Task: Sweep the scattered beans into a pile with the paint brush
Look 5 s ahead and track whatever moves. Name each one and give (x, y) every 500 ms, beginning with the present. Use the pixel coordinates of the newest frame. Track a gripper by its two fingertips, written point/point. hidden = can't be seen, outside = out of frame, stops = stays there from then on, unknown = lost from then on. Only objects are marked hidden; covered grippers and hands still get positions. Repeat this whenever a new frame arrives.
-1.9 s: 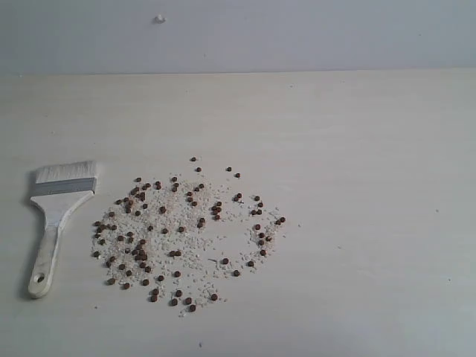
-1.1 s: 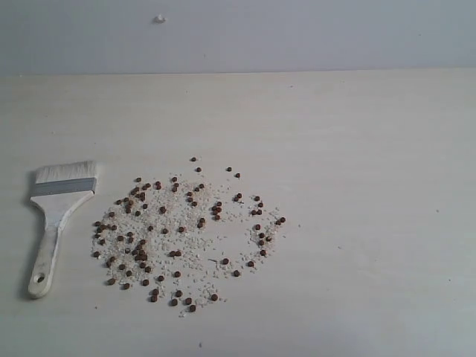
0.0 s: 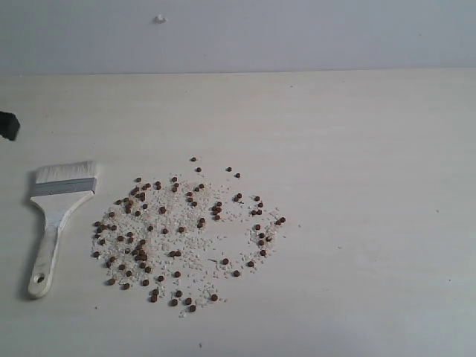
white paint brush: (59, 217) (59, 217) (59, 217) (59, 217) (61, 216) (65, 214) (72, 203) (81, 180) (89, 157) (96, 143) (101, 137)
robot's left gripper: outside outside/(5, 230) outside/(44, 240) outside/(45, 245) (2, 255)/(50, 247) (18, 253)/(43, 250) (14, 230)/(38, 231) (26, 199)/(49, 201) (27, 147)/(51, 150) (31, 127)/(54, 132) (35, 120)/(57, 125)

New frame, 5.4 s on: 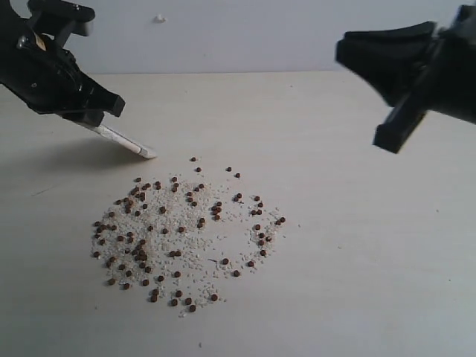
white paint brush: (106, 132) (110, 132) (114, 132) (119, 125) (123, 119) (123, 120) (123, 121) (109, 90) (133, 66) (133, 77) (145, 92)
robot's left gripper: (40, 111)/(62, 115) (44, 99)/(66, 103) (47, 98)/(69, 101) (57, 92)/(79, 93) (60, 89)/(82, 89) (60, 92)/(82, 92) (51, 58)/(103, 56) outside outside outside outside
robot's right gripper: (331, 52)/(336, 46) (160, 126)/(175, 101) (90, 140)/(116, 112) (95, 125)/(124, 101) (92, 118)/(114, 100) (97, 116)/(110, 104) (103, 110)/(109, 105) (81, 55)/(87, 49) (104, 31)/(108, 23) (104, 62)/(107, 53) (123, 85)/(124, 77)

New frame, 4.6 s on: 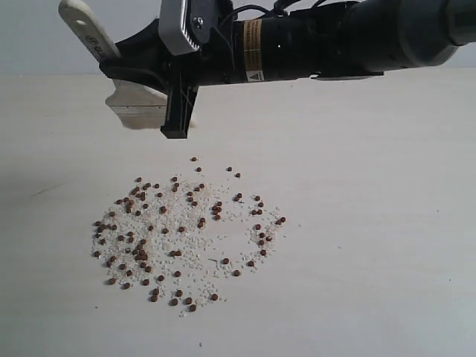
white paint brush: (130, 80) (149, 94) (161, 101) (165, 130) (166, 162) (134, 135) (126, 159) (128, 171) (88, 174) (73, 194) (71, 183)
brown beans mixed with white grains: (178, 235) (178, 235) (178, 235) (178, 236) (178, 239) (178, 240) (179, 241) (180, 243) stops
robot's right gripper: (104, 65)/(105, 55) (133, 81)/(135, 73) (141, 90)/(142, 82) (153, 124)/(154, 117) (149, 153)/(148, 147) (118, 109)/(119, 101) (109, 154)/(108, 148) (107, 142)/(107, 137) (62, 133)/(60, 124) (46, 188)/(43, 180) (39, 178)/(38, 172)

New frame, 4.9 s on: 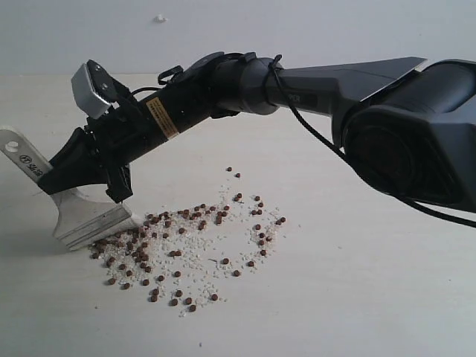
white paint brush: (76, 202) (51, 104) hidden hidden (31, 219) (55, 222) (82, 220) (138, 199) (143, 181) (132, 166) (143, 158)
brown beans mixed with white grains: (181, 245) (181, 245) (181, 245) (181, 245) (181, 245) (181, 245) (184, 245) (202, 244) (206, 243) stops
robot's right gripper: (42, 184)/(41, 178) (2, 62)/(5, 56) outside (44, 33)/(56, 34) (17, 162)/(29, 160) (31, 173)/(42, 172) (76, 168)/(86, 168) (128, 159)/(137, 158) (160, 139)/(169, 139) (125, 125)/(135, 124) (125, 123)/(134, 122)

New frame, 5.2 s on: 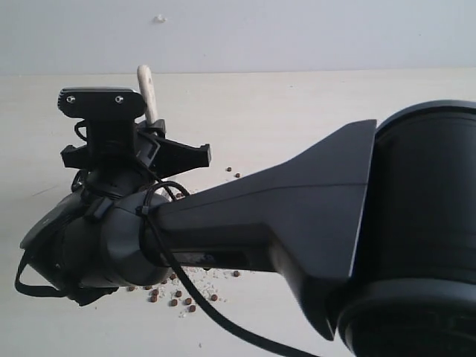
white paint brush: (161, 162) (164, 162) (154, 155) (86, 221) (93, 255) (128, 237) (91, 197) (103, 216) (125, 230) (154, 242) (184, 234)
brown beans mixed with white grains: (210, 243) (210, 243) (210, 243) (210, 243) (212, 243) (215, 242) (217, 241) (217, 241) (217, 241) (217, 240) (217, 237)
robot's right gripper: (153, 126)/(162, 126) (158, 127)/(166, 127) (142, 119)/(151, 118) (64, 176)/(75, 173) (55, 227)/(66, 222) (115, 185)/(125, 181) (49, 158)/(59, 151) outside (102, 248)/(107, 237) (135, 243)/(140, 234) (167, 200)/(173, 194)

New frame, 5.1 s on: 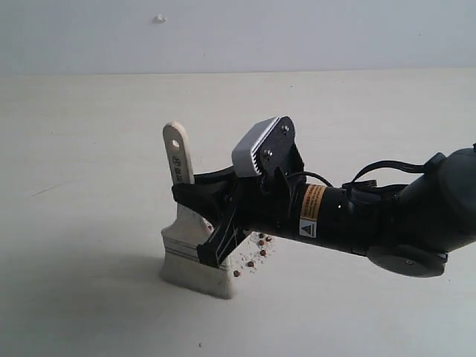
white paint brush: (191, 227) (211, 187) (264, 166) (316, 145) (237, 185) (201, 179) (233, 130) (235, 128) (216, 144) (175, 167) (193, 130)
brown beans mixed with white grains: (217, 235) (217, 225) (217, 225) (217, 225) (209, 225) (202, 227) hidden (198, 228) stops
robot's right gripper: (175, 192)/(181, 186) (168, 164)/(174, 158) (244, 83)/(251, 79) (314, 111)/(323, 108) (221, 160)/(229, 157) (187, 149)/(196, 147) (208, 106)/(217, 103) (192, 110)/(198, 105) (195, 134)/(199, 128) (148, 154)/(153, 148) (213, 98)/(220, 92)

